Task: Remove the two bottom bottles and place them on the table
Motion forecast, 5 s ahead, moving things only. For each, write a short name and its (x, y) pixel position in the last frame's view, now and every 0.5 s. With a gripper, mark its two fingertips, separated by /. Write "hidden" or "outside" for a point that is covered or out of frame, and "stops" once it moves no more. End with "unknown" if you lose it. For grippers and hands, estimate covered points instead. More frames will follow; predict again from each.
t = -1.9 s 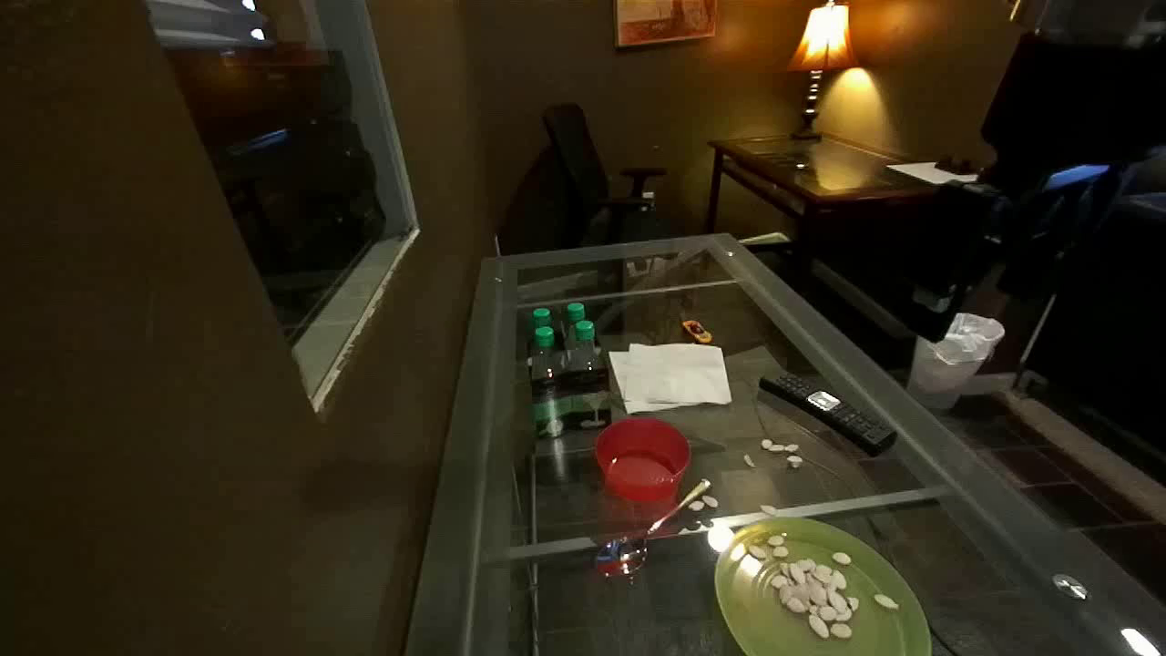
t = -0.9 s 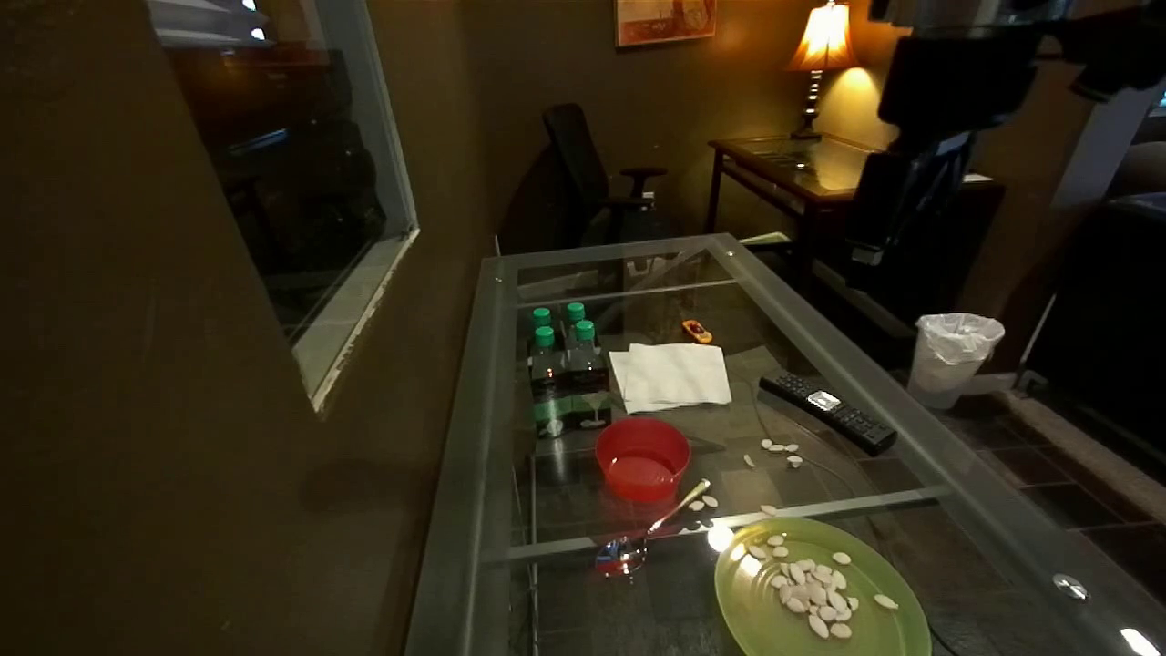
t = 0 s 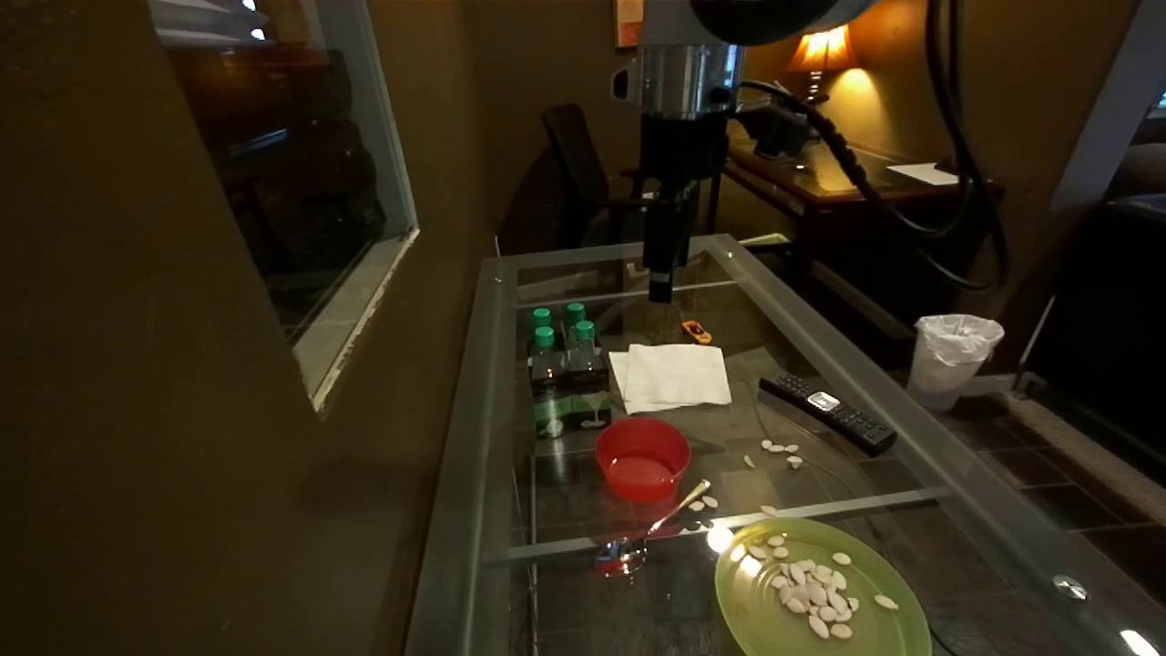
clear bottle with green cap: (587, 377) (587, 377) (587, 377) (587, 377) (587, 377) (587, 377) (586, 358) (586, 322) (585, 287) (616, 303) (658, 337)
gripper: (678, 264)/(661, 298) (657, 257)/(639, 289) (651, 261)/(631, 292) (635, 285)/(617, 316) (621, 308)/(607, 333) (602, 312)/(589, 335) (594, 329)/(587, 341) (575, 299)/(568, 309) (583, 223)/(571, 232) (641, 223)/(629, 232) (687, 276)/(677, 285)

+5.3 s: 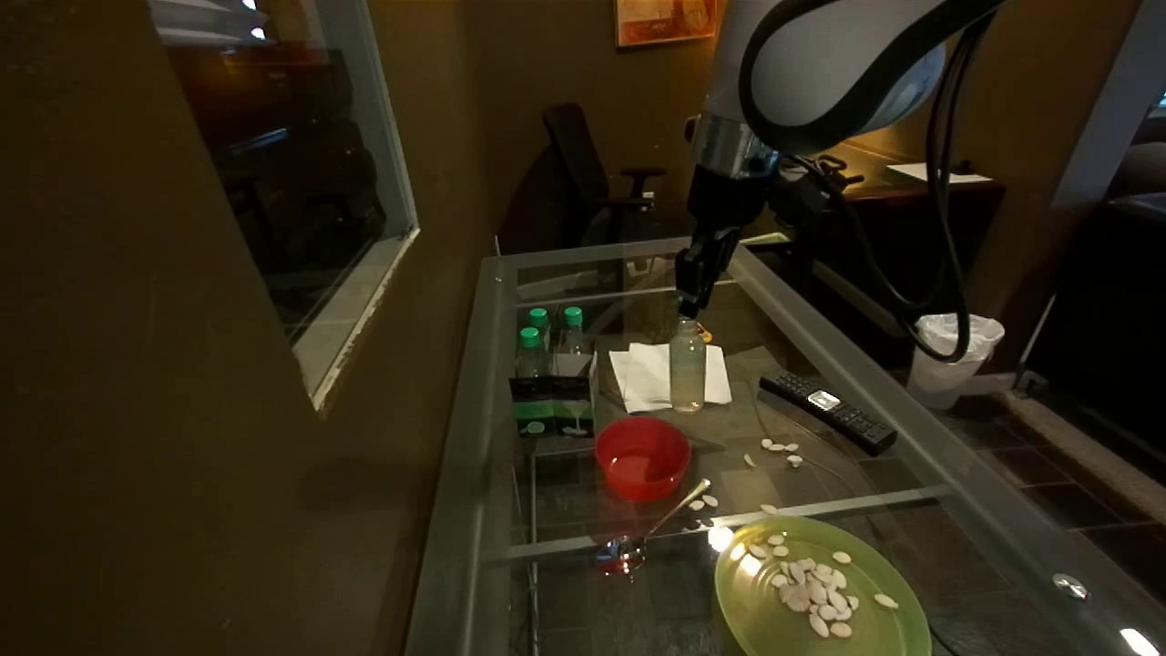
clear bottle with green cap: (687, 361) (686, 373) (684, 386) (683, 395) stops
clear bottle with green cap: (574, 361) (574, 361) (574, 361) (574, 361) (574, 361) (574, 361) (574, 361) (574, 361) (574, 361) (572, 361) (556, 313)
gripper: (698, 306)/(689, 315) (695, 341)/(689, 351) (677, 322)/(669, 342) (643, 260)/(624, 290) (620, 274)/(601, 302) (597, 300)/(583, 319) (577, 311)/(574, 315) (578, 305)/(567, 320) (577, 309)/(567, 324) (575, 316)/(569, 326) (557, 258)/(547, 267)

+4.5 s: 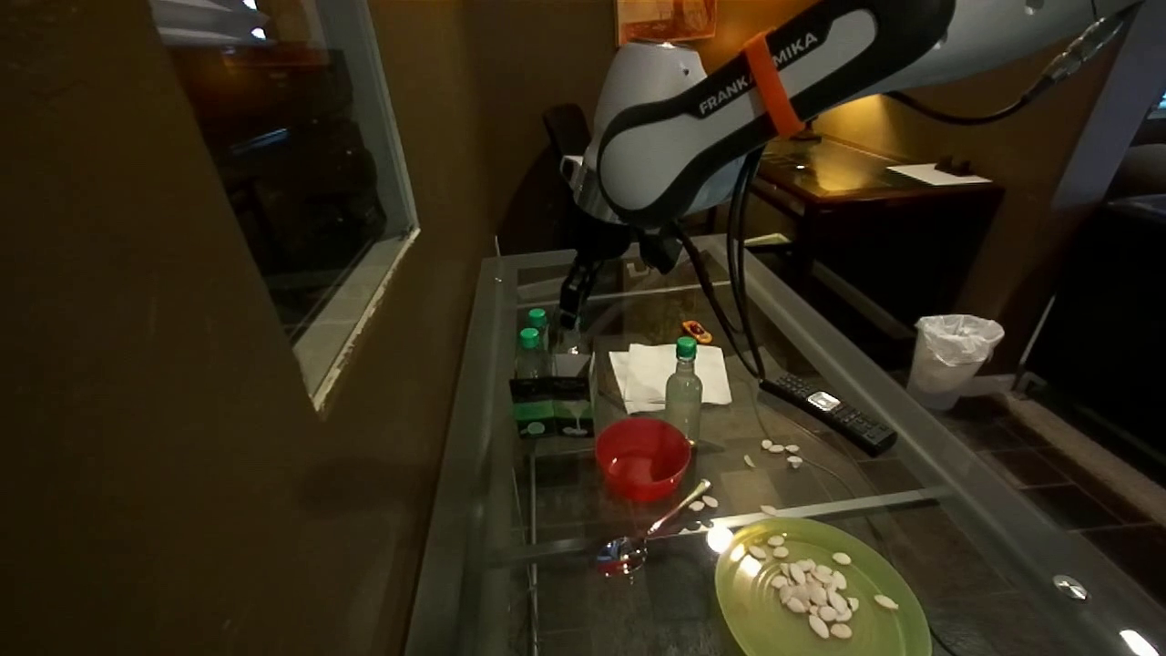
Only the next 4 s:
clear bottle with green cap: (572, 361) (558, 311) (588, 270) (638, 305) (687, 341) (726, 371) (725, 379) stops
gripper: (574, 315)/(568, 325) (557, 252)/(547, 261) (598, 210)/(585, 217) (673, 238)/(659, 244) (717, 288)/(704, 296) (738, 320)/(727, 328) (739, 322)/(729, 331) (736, 333)/(727, 342) (741, 311)/(718, 334)

